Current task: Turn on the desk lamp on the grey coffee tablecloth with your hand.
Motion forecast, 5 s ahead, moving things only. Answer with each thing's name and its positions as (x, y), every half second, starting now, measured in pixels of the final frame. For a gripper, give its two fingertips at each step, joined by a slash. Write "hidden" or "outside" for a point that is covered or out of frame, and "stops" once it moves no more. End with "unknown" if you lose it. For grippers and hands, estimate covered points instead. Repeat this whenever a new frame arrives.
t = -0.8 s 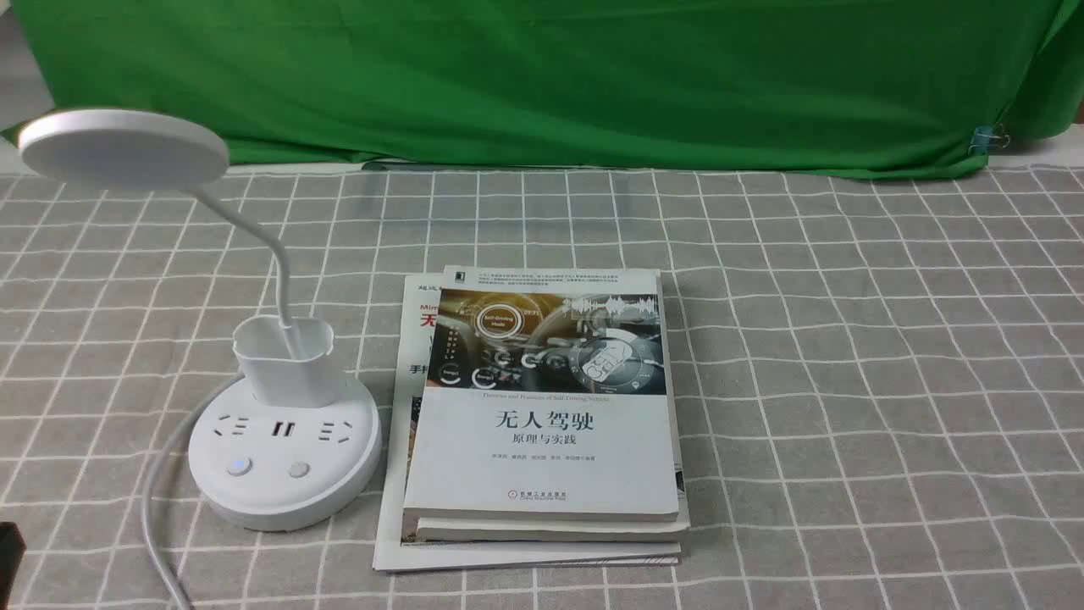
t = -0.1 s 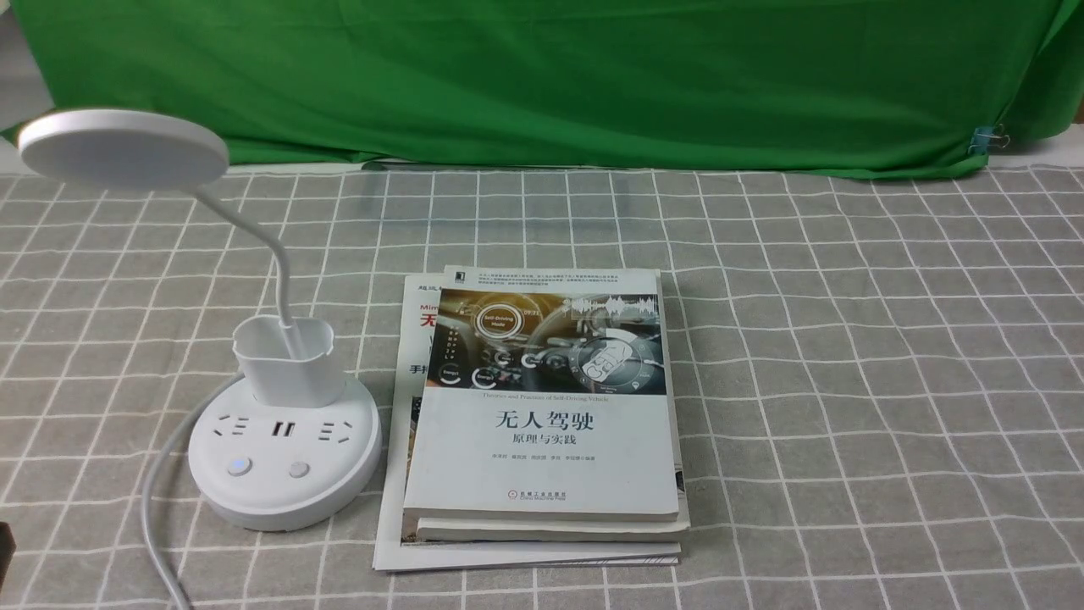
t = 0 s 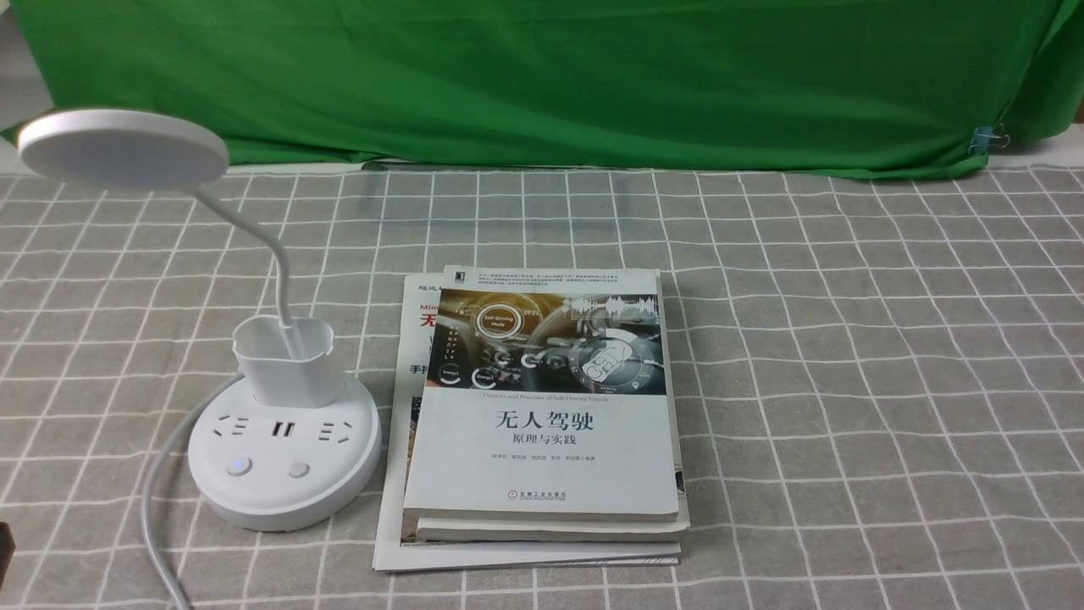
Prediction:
robot's left gripper: outside outside outside outside (47, 396)/(51, 395) (231, 461)/(234, 461) (291, 456)/(293, 457) (299, 461)/(301, 461) (304, 467)/(307, 468) (304, 462)/(307, 462) (223, 510)/(226, 510)

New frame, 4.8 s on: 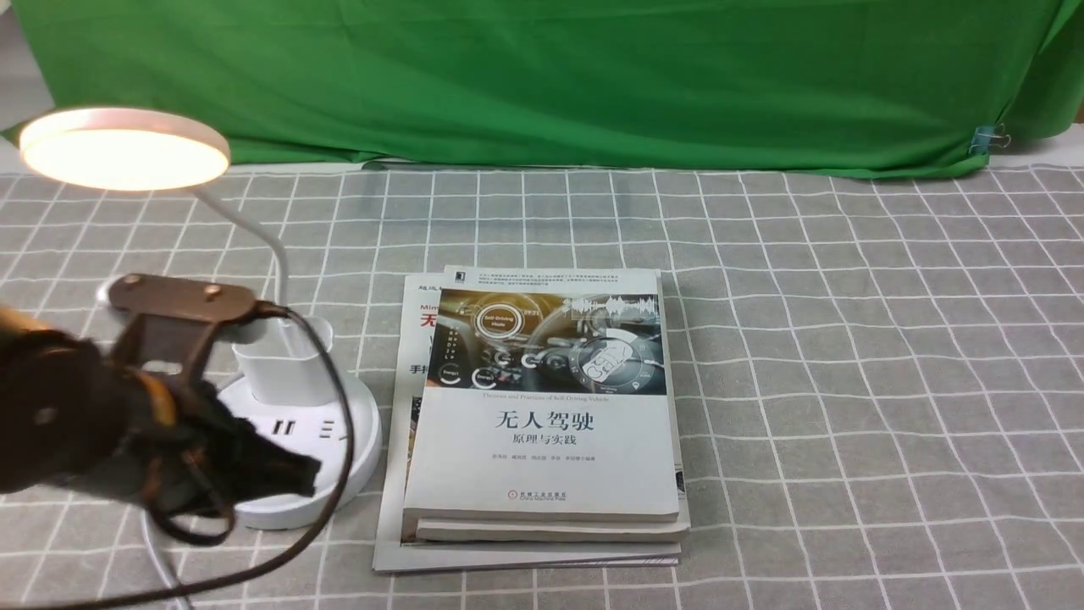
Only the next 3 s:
robot's left gripper: (255, 475)/(258, 475) (159, 507)/(162, 507) (2, 461)/(7, 462) (9, 494)/(13, 495) (23, 531)/(27, 531) stops

